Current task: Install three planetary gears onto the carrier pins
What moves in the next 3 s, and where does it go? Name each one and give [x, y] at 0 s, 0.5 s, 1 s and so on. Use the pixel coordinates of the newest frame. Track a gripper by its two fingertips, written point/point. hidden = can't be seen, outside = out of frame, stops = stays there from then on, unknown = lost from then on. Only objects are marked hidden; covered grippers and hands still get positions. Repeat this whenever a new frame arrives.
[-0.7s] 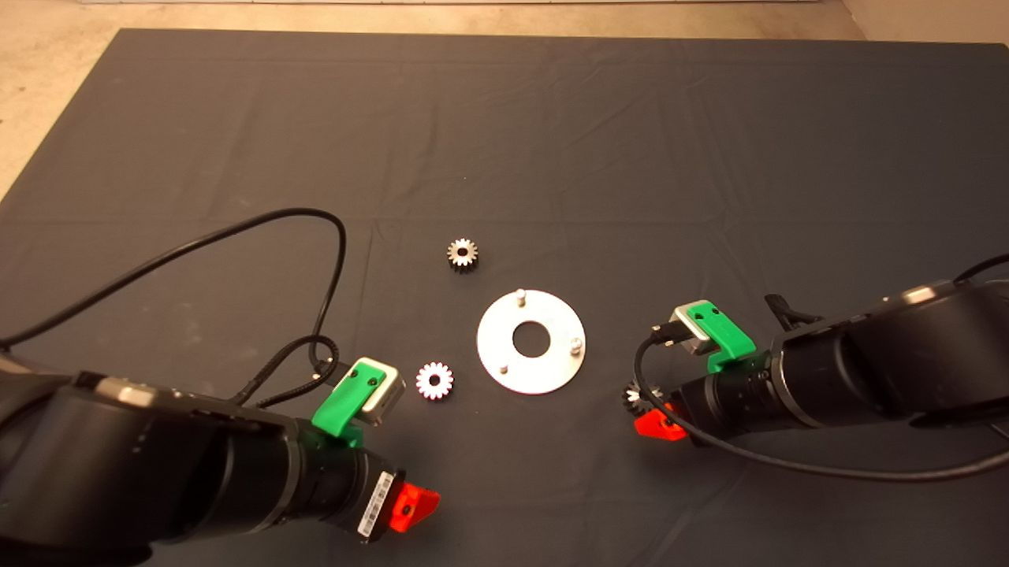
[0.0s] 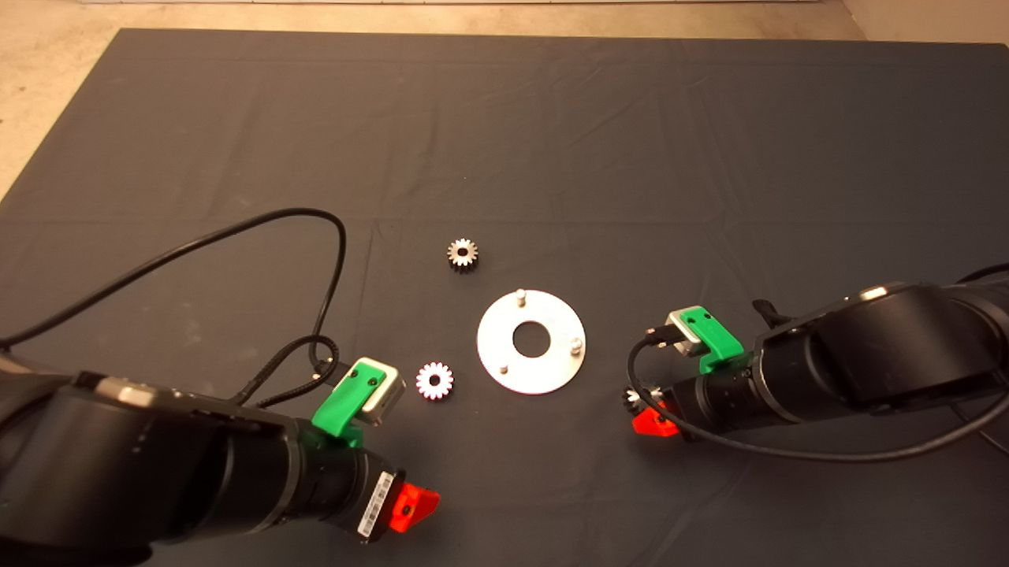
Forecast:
robot's right gripper: [642, 432]/[709, 412] [638, 441]/[703, 421] [627, 435]/[690, 413] [624, 431]/[687, 409] [622, 421]/[685, 400] [609, 408]/[672, 387] [604, 409]/[665, 388]

